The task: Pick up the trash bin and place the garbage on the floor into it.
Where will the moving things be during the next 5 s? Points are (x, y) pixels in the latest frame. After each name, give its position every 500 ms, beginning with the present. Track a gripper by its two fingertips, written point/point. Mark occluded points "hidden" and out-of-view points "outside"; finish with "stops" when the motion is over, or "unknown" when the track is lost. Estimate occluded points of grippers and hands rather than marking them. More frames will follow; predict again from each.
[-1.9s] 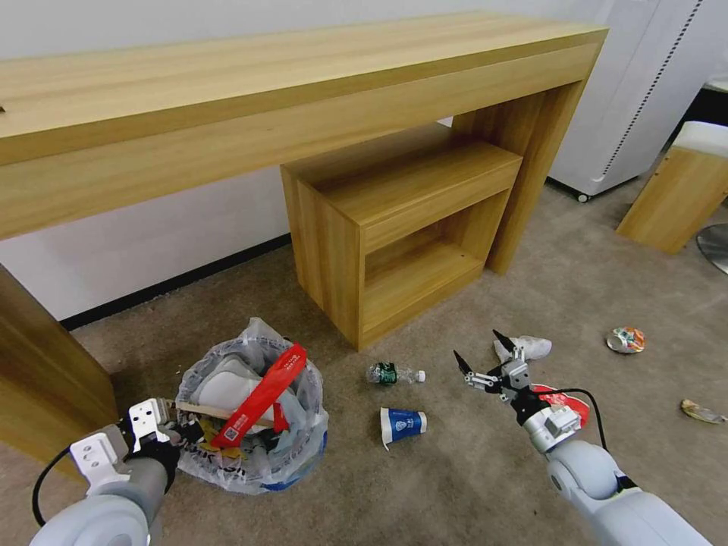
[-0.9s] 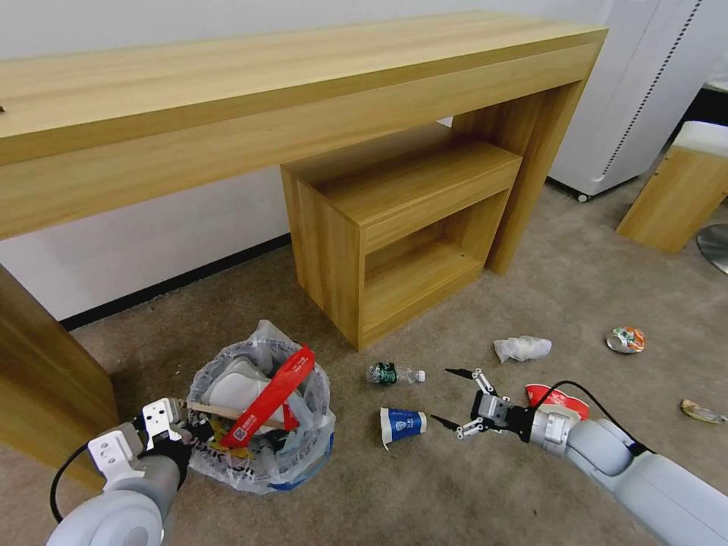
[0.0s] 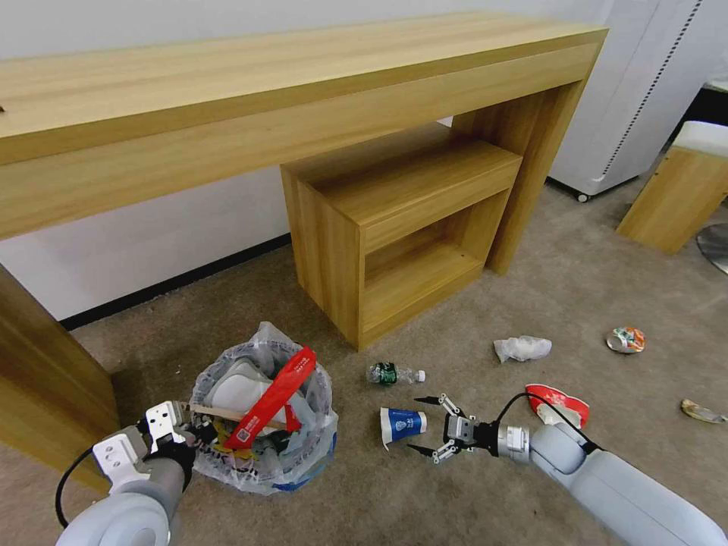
blue paper cup: (403, 424) (403, 424) (403, 424) (403, 424) (402, 423) (401, 420) (403, 401) (407, 372) (412, 344) (362, 332) (316, 326)
robot's left gripper: (212, 411)/(213, 411) (216, 410)/(216, 410) (216, 410)/(216, 410) (215, 410)/(215, 410) (215, 410)/(215, 410) (217, 410)/(217, 410) (218, 411)/(218, 411) (221, 412)/(221, 412) (222, 414)/(222, 414) stops
robot's right gripper: (417, 401)/(410, 446) (425, 400)/(419, 441) (424, 396)/(418, 433) (421, 400)/(415, 436) (407, 406)/(402, 436) (402, 416)/(400, 425) (401, 420)/(401, 420) (415, 393)/(415, 394) (417, 343)/(417, 343) (381, 317)/(381, 317) (327, 330)/(327, 330)

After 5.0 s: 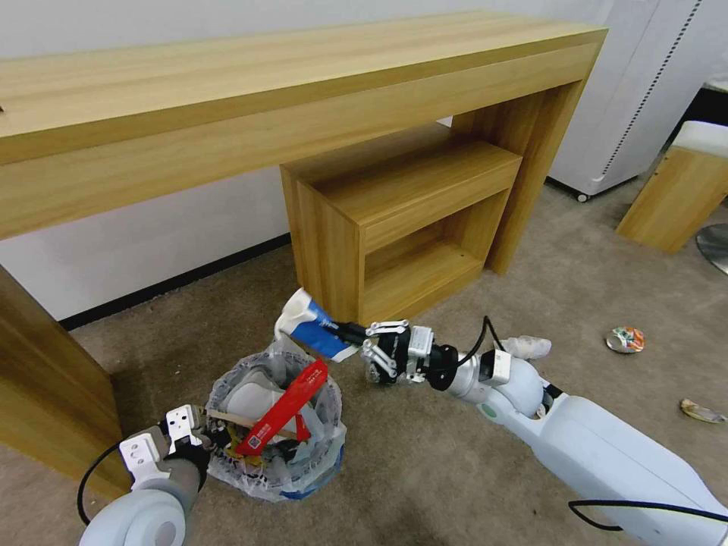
blue paper cup: (316, 326) (280, 389) (274, 421) (273, 424) (273, 426) (272, 429) (274, 435) stops
robot's right gripper: (327, 330)/(327, 330) (293, 385)/(293, 385) (286, 421)/(286, 422) (278, 426)/(278, 426) (274, 425)/(274, 425) (282, 412)/(281, 434) (287, 395)/(284, 454) (295, 358)/(283, 425) (346, 277)/(318, 326) (420, 263)/(389, 294) (437, 301)/(409, 328)

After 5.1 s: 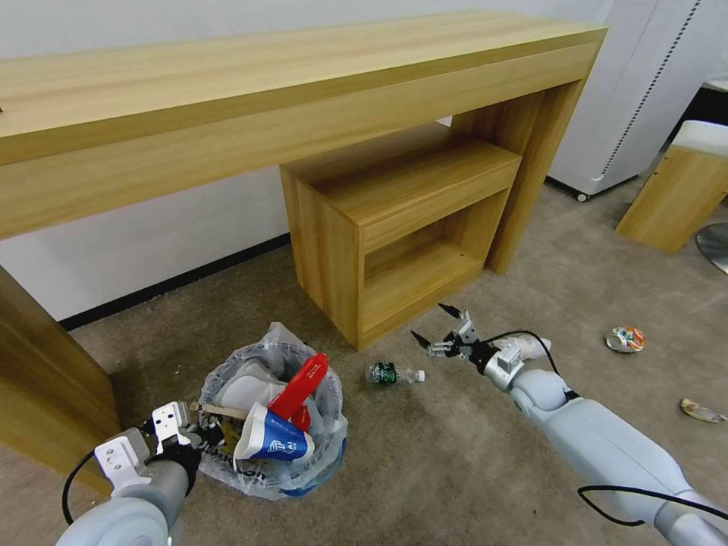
plastic bottle with green label: (394, 374) (394, 374) (394, 374) (394, 374) (394, 374) (394, 374) (392, 375) (390, 375) (386, 362) (384, 304) (349, 340)
robot's right gripper: (442, 309)/(415, 336) (442, 336)/(421, 365) (428, 350)/(409, 380) (411, 354)/(393, 384) (411, 357)/(394, 386) (409, 360)/(393, 386) (406, 367)/(394, 386) (402, 373)/(398, 379) (390, 359)/(388, 362) (390, 304)/(388, 307) (329, 302)/(328, 306)

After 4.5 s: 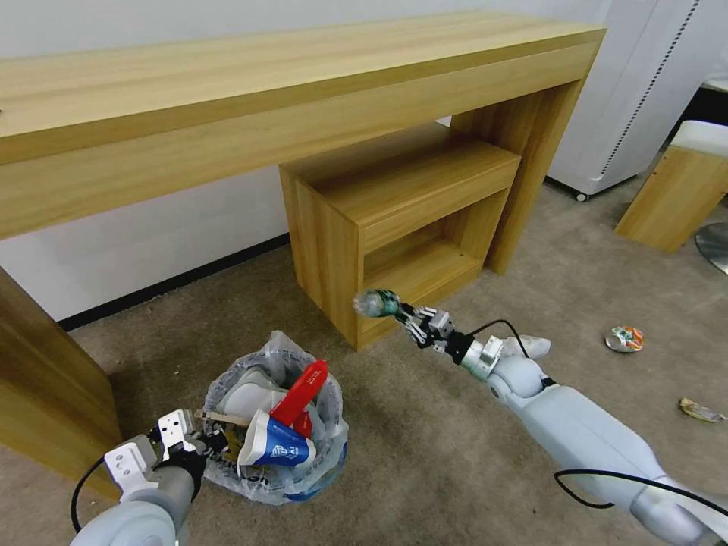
plastic bottle with green label: (384, 304) (349, 340) (313, 375) (288, 402) (278, 415) (277, 425) (286, 431) (295, 438) stops
robot's right gripper: (390, 304)/(388, 307) (329, 302)/(328, 306) (293, 365)/(292, 369) (310, 392)/(310, 396) (311, 396)/(311, 401) (314, 380)/(306, 418) (324, 327)/(302, 382) (389, 270)/(354, 305) (525, 313)/(481, 335) (581, 369)/(535, 389) (604, 418)/(564, 442)

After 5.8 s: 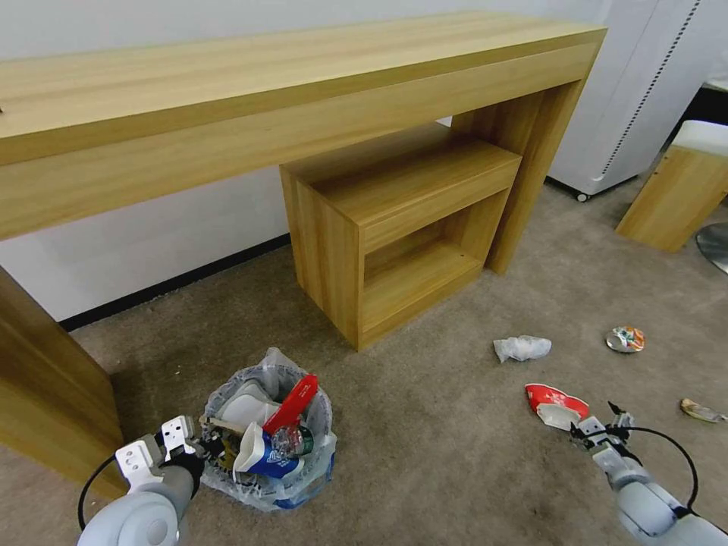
blue paper cup: (266, 454) (268, 453) (272, 449) (273, 449) (272, 451) (272, 452) (273, 454) (275, 454) (278, 452) stops
crushed red paper cup: (557, 407) (556, 405) (561, 400) (561, 391) (507, 356) (452, 350) (396, 361) (347, 375) (326, 396) (309, 410) (300, 415)
robot's right gripper: (610, 404)/(573, 424) (601, 398)/(565, 417) (592, 402)/(570, 412) (575, 405)/(574, 406) (536, 376)/(536, 376) (460, 371)/(459, 371) (424, 376)/(424, 377) (385, 378)/(385, 378) (360, 402)/(360, 402) (339, 415)/(339, 415) (331, 418)/(331, 418)

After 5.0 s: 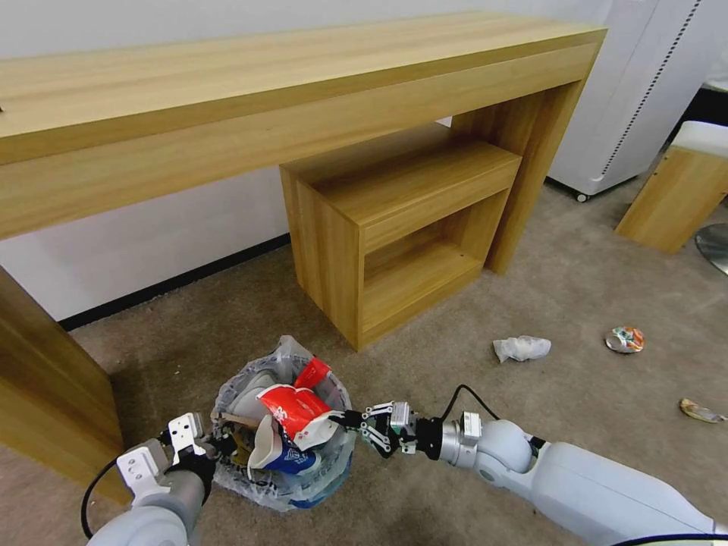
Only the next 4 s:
robot's right gripper: (332, 418)/(332, 419) (338, 401)/(330, 429) (363, 334)/(339, 380) (427, 298)/(392, 323) (515, 311)/(472, 320) (539, 332)/(494, 338) (537, 338)/(492, 344) stops

